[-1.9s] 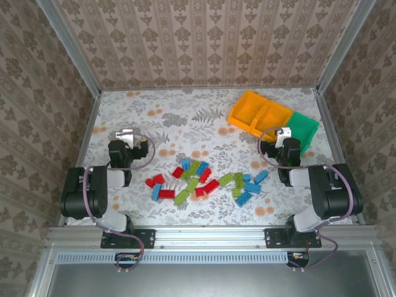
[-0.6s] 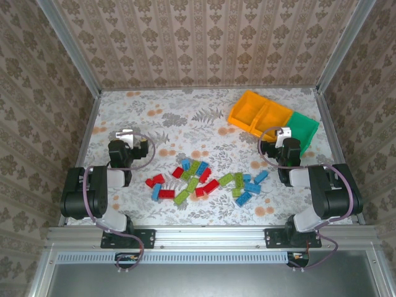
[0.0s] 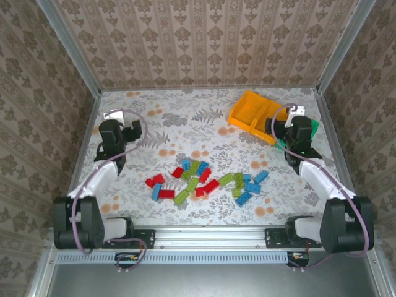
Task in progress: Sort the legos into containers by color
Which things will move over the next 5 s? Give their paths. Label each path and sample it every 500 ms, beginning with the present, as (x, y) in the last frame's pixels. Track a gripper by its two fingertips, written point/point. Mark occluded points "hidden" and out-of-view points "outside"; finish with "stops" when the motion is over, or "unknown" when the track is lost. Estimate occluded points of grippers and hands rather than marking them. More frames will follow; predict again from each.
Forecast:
joined orange and green bins: (273, 123) (273, 123) (273, 123) (249, 126) (236, 127) (228, 127) stops
robot's left gripper: (111, 125)/(134, 122) (135, 143)/(158, 143) (139, 153)/(161, 153) (143, 155)/(165, 156) (156, 152)/(177, 156) (170, 153)/(187, 162) (177, 160)/(189, 169) (182, 160)/(190, 166) (185, 159)/(189, 161) (190, 124)/(194, 126) (191, 120)/(198, 122)
robot's right gripper: (271, 119)/(294, 121) (279, 122)/(298, 130) (277, 128)/(287, 132) (259, 131)/(264, 132) (239, 131)/(245, 132) (236, 125)/(251, 125) (245, 132)/(262, 132) (248, 135)/(266, 136) (244, 137)/(262, 137) (236, 150)/(253, 148) (228, 159)/(243, 154)

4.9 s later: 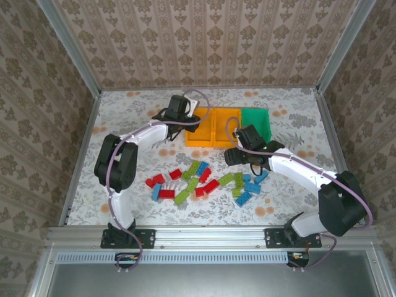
long red brick: (211, 186) hidden hidden hidden hidden hidden hidden hidden (254, 134) stops
robot's left gripper: (192, 119)/(197, 121) (183, 121)/(202, 124) (174, 132)/(193, 134) (171, 137)/(190, 139) (170, 139)/(189, 141) (168, 139)/(188, 141) (180, 147)/(199, 154) (196, 161)/(208, 172) (203, 172)/(211, 181) (205, 173)/(210, 179) (206, 174)/(209, 178)
robot's right gripper: (229, 157)/(245, 153) (213, 178)/(228, 167) (206, 195)/(220, 178) (206, 194)/(219, 178) (206, 190)/(216, 180) (210, 176)/(220, 167) (245, 137)/(258, 135) (250, 129)/(264, 130) (249, 128)/(265, 129) (251, 129)/(270, 130) (265, 130)/(284, 131)

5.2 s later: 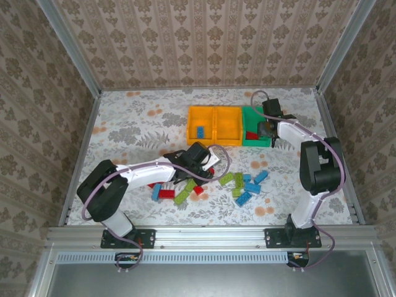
joined orange and green bins: (229, 126) (223, 127) (219, 132) (215, 137) stops
short blue brick: (200, 132) (195, 132) hidden hidden (184, 149) stops
long red brick: (252, 135) (247, 137) hidden hidden (238, 147) stops
long red brick: (209, 173) (210, 169) (213, 176) (216, 183) hidden hidden hidden hidden hidden hidden hidden
robot's left gripper: (206, 172)/(209, 176) (207, 167)/(212, 172) (227, 145)/(232, 150) (190, 144)/(209, 153) (154, 142)/(176, 143) (146, 146)/(168, 145) (145, 149)/(166, 148) (140, 162)/(162, 159) (144, 172)/(165, 170) (151, 178)/(170, 181) (153, 176)/(170, 179)
robot's right gripper: (264, 131)/(278, 131) (262, 136)/(266, 136) (252, 143)/(259, 142) (240, 147)/(255, 143) (212, 192)/(220, 179) (214, 189)/(217, 184) (230, 147)/(235, 144) (239, 133)/(245, 132) (236, 134)/(249, 132) stops

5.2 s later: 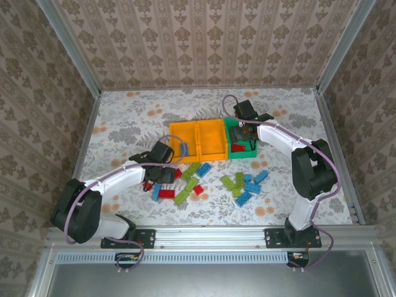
robot's left gripper: (156, 174)/(169, 176) (154, 175)/(169, 177) (156, 178)/(167, 179) (158, 174)/(167, 175) (184, 135)/(193, 137) (204, 129)/(212, 132) (191, 132)/(211, 136) (161, 140)/(183, 141) (154, 146)/(175, 147) (151, 148)/(172, 148) (150, 150)/(172, 150)
robot's right gripper: (236, 136)/(251, 133) (236, 136)/(251, 133) (236, 136)/(251, 133) (236, 135)/(252, 132) (238, 140)/(254, 137) (227, 164)/(243, 157) (210, 180)/(225, 171) (193, 196)/(206, 185) (197, 193)/(202, 188) (209, 178)/(214, 175) (226, 155)/(232, 153)

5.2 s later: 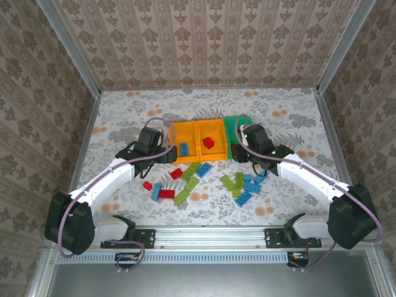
small red brick: hidden (243, 141) (247, 146) stops
robot's left gripper: (150, 151)/(171, 151) (149, 158)/(171, 158) (148, 162)/(169, 161) (144, 164)/(165, 162) (141, 164)/(163, 162) (141, 164)/(163, 161) (141, 165)/(162, 161) (141, 164)/(163, 161) (141, 164)/(162, 160) (141, 165)/(162, 161) (140, 169)/(161, 164)
robot's right gripper: (234, 151)/(240, 150) (240, 134)/(250, 134) (228, 128)/(243, 126) (205, 140)/(216, 135) (203, 139)/(212, 133) (199, 139)/(213, 131) (206, 146)/(214, 133) (206, 148)/(212, 135) (207, 147)/(210, 141) (206, 135)/(209, 130) (236, 132)/(242, 129)

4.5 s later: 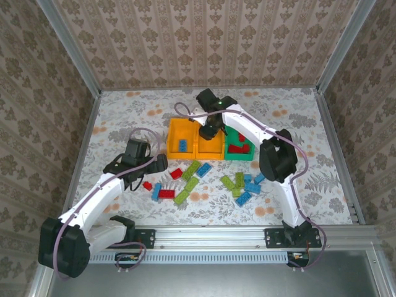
robot's left gripper: (141, 165)/(162, 161) (140, 169)/(161, 164) (147, 173)/(167, 170) (140, 176)/(161, 170) (139, 191)/(158, 180) (143, 190)/(154, 181) (146, 186)/(150, 183) (160, 140)/(165, 138) (236, 114)/(240, 115) (233, 123)/(244, 124) (207, 121)/(226, 123)
robot's right gripper: (206, 135)/(209, 130) (235, 132)/(241, 129) (237, 136)/(245, 134) (220, 138)/(236, 131) (213, 140)/(229, 133) (226, 139)/(244, 133) (237, 137)/(256, 132) (255, 129)/(274, 129) (261, 136)/(278, 140) (261, 139)/(277, 144) (234, 157)/(251, 155)

